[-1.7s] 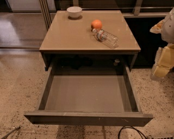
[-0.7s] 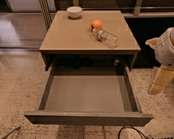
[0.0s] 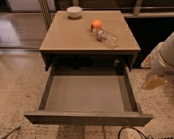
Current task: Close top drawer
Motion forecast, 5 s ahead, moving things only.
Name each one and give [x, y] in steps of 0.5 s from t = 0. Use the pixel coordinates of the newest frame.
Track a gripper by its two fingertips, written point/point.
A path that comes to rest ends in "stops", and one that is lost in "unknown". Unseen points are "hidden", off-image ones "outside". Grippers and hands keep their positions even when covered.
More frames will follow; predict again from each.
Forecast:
robot gripper: [141, 66]/[143, 88] [141, 73]/[142, 81] [140, 83]/[141, 86] [138, 94]/[139, 97] [133, 103]/[133, 107] [128, 110]/[128, 113] [126, 117]/[127, 120] [123, 126]/[124, 129] [123, 128]/[123, 132] [114, 127]/[115, 130] [107, 125]/[108, 128]

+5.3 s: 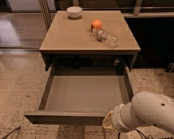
grey top drawer: [89, 92] [89, 92] [89, 90] [89, 88] [89, 85] [89, 81] [89, 79] [89, 75] [89, 72] [89, 71] [89, 70]
robot gripper: [103, 124]/[103, 127] [102, 123]/[103, 126] [102, 120]/[103, 123] [101, 116]/[102, 119] [101, 112]/[102, 114] [102, 105]/[103, 107] [102, 101]/[103, 103] [103, 96]/[103, 97] [101, 90]/[102, 92] [101, 88]/[101, 89] [101, 84]/[102, 86]

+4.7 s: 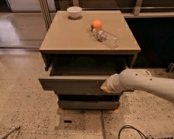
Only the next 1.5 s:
grey top drawer: [89, 71] [89, 69] [89, 67] [89, 64]
robot gripper: [101, 87]/[101, 89] [101, 83]/[102, 84] [102, 79]/[102, 80] [102, 73]/[103, 75]

